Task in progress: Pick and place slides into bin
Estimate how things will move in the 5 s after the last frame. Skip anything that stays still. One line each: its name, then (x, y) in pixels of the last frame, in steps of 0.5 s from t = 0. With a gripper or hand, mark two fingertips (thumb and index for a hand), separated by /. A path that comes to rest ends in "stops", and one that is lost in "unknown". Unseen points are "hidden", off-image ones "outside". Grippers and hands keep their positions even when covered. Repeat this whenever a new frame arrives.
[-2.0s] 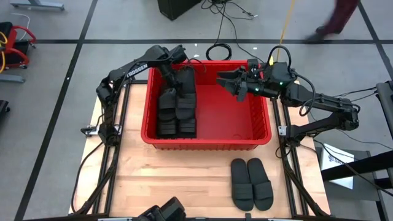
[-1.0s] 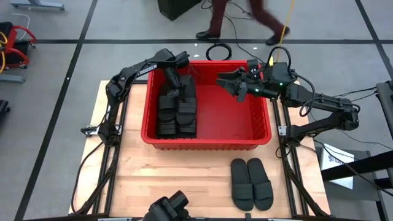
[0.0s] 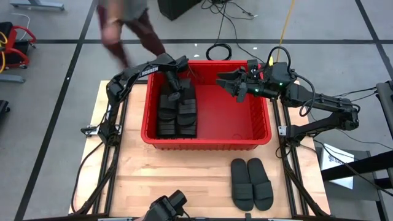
passerby's hand: (117, 39)/(111, 44) (63, 74)/(58, 79) outside outside outside outside outside outside outside outside outside
robot's left gripper: (183, 104)/(183, 105) (182, 101)/(182, 105) (183, 95)/(183, 99) (185, 80)/(185, 85) (180, 72)/(181, 79) (178, 82)/(179, 90) (179, 101)/(180, 110) (180, 105)/(181, 114) stops
robot's right gripper: (217, 79)/(218, 74) (217, 79)/(218, 74) (217, 80)/(218, 74) (218, 77)/(219, 72) (218, 77)/(219, 72) (229, 74)/(228, 68) (238, 100)/(235, 93) (240, 138)/(237, 130) (243, 162)/(241, 152) (243, 175)/(242, 165) (246, 190)/(246, 182)

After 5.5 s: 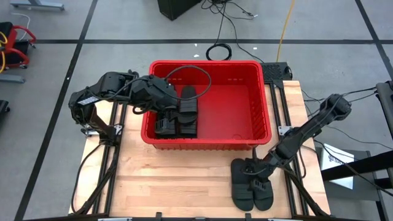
black slide sandal: (242, 185) (240, 186) (238, 187) (232, 189) (223, 182) (218, 153) (217, 113) (221, 94) (221, 89) (221, 86) (218, 97)
robot's right gripper: (248, 190)/(249, 182) (241, 195)/(242, 188) (240, 192)/(240, 191) (234, 195)/(234, 195) (227, 182)/(226, 182) (227, 147)/(227, 147) (225, 108)/(225, 108) (223, 95)/(223, 95) (224, 94)/(224, 94) (218, 89)/(218, 88) (217, 104)/(217, 104)

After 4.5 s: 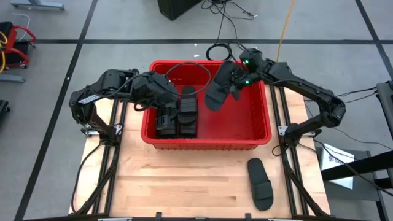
black slide sandal: (221, 86) (218, 97) (214, 107) (211, 116) (210, 119) (209, 120) (209, 120) (208, 122) stops
robot's right gripper: (218, 89)/(218, 88) (217, 104)/(217, 104) (212, 115)/(212, 115) (208, 121)/(208, 120) (208, 123)/(208, 123) (207, 127)/(207, 127) (206, 127)/(206, 125) (205, 126)/(205, 121) (203, 120)/(205, 114) (206, 109)/(209, 104) (212, 91)/(214, 87)

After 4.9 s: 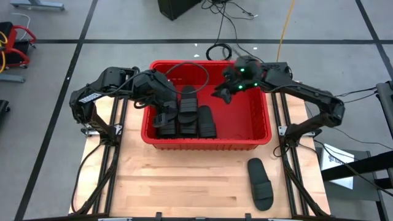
black slide sandal: (260, 184) (260, 184) (260, 184) (261, 184) (261, 184) (262, 184) (255, 185) (254, 185) (254, 185) (248, 173) (240, 160)
robot's right gripper: (211, 94)/(214, 89) (222, 93)/(223, 88) (236, 133)/(234, 127) (247, 161)/(247, 153) (258, 187)/(258, 180) (261, 191)/(262, 185) (254, 191)/(254, 185) (257, 188)/(258, 182) (258, 190)/(259, 184) (256, 194)/(257, 191) (246, 200)/(246, 200)

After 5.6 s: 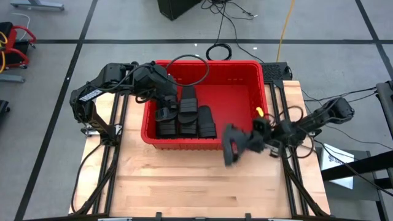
black slide sandal: (232, 145) (222, 100) (229, 78) (227, 81) (221, 91) (217, 92) (212, 96) (210, 101) (209, 103) stops
robot's left gripper: (177, 94)/(178, 103) (176, 94)/(177, 103) (171, 96)/(172, 105) stops
robot's right gripper: (245, 146)/(245, 146) (221, 107)/(221, 107) (236, 80)/(236, 80) (227, 83)/(227, 83) (220, 94)/(220, 94) (217, 97)/(217, 97) (212, 98)/(212, 98) (211, 106)/(211, 106) (208, 109)/(208, 109) (206, 109)/(206, 108) (206, 108)/(205, 103)

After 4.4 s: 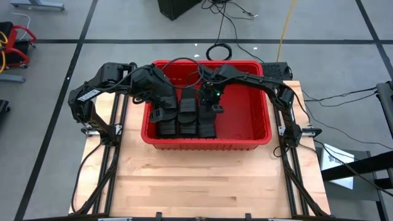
robot's left gripper: (170, 96)/(171, 105) (170, 96)/(171, 105) (170, 96)/(171, 105) (165, 90)/(166, 99) (150, 75)/(153, 83) (153, 83)/(155, 92) (151, 87)/(152, 96) (157, 88)/(158, 97) (145, 76)/(146, 86) (144, 89)/(142, 99) (138, 101)/(137, 109)
robot's right gripper: (206, 110)/(206, 109) (206, 107)/(205, 103) (207, 107)/(207, 99) (205, 94)/(206, 87) (201, 76)/(204, 68) (203, 92)/(204, 84) (212, 91)/(213, 81) (209, 92)/(210, 83) (224, 89)/(225, 78) (257, 97)/(254, 87) (259, 105)/(256, 97)

